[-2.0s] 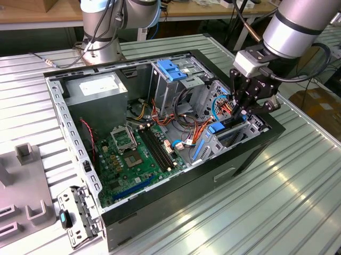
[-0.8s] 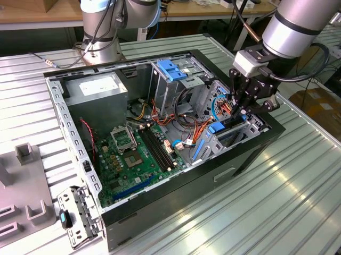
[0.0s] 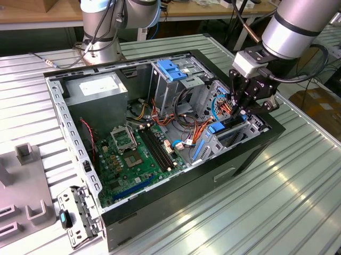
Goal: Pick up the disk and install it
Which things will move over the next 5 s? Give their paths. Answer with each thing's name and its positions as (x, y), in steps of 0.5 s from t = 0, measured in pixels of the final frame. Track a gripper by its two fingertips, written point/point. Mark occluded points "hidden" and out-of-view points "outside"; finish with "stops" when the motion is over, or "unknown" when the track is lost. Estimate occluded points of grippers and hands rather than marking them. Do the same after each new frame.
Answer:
gripper: (235, 113)/(237, 115) (234, 114)/(236, 116) (234, 114)/(236, 116) (233, 112)/(237, 116) (235, 109)/(239, 113) (237, 111)/(237, 111) (237, 111)/(237, 111) (237, 111)/(237, 111) (237, 111)/(238, 111) (235, 112)/(235, 112) (236, 108)/(236, 108)

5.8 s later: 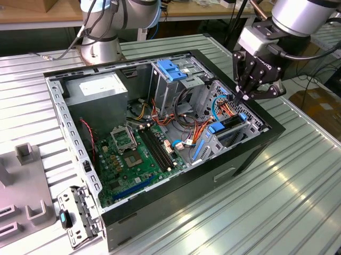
gripper: (238, 101)/(238, 101) (235, 100)/(235, 100) (233, 93)/(233, 93) (232, 92)/(232, 93) (229, 91)/(233, 95) (228, 92)/(232, 96) (228, 94)/(232, 98) (229, 98)/(229, 98) (227, 99)/(229, 101) (227, 101)/(229, 103) (228, 104)/(228, 104)

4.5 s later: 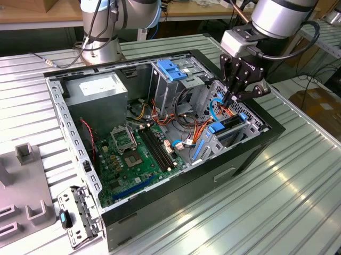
gripper: (227, 101)/(229, 103) (228, 104)/(228, 104) (232, 107)/(232, 107) (233, 108)/(233, 108) (235, 110)/(235, 110) stops

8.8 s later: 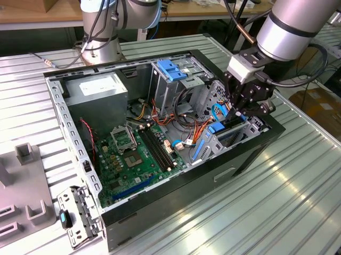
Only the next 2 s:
gripper: (232, 116)/(232, 116) (232, 114)/(234, 116) (235, 110)/(237, 112) stops

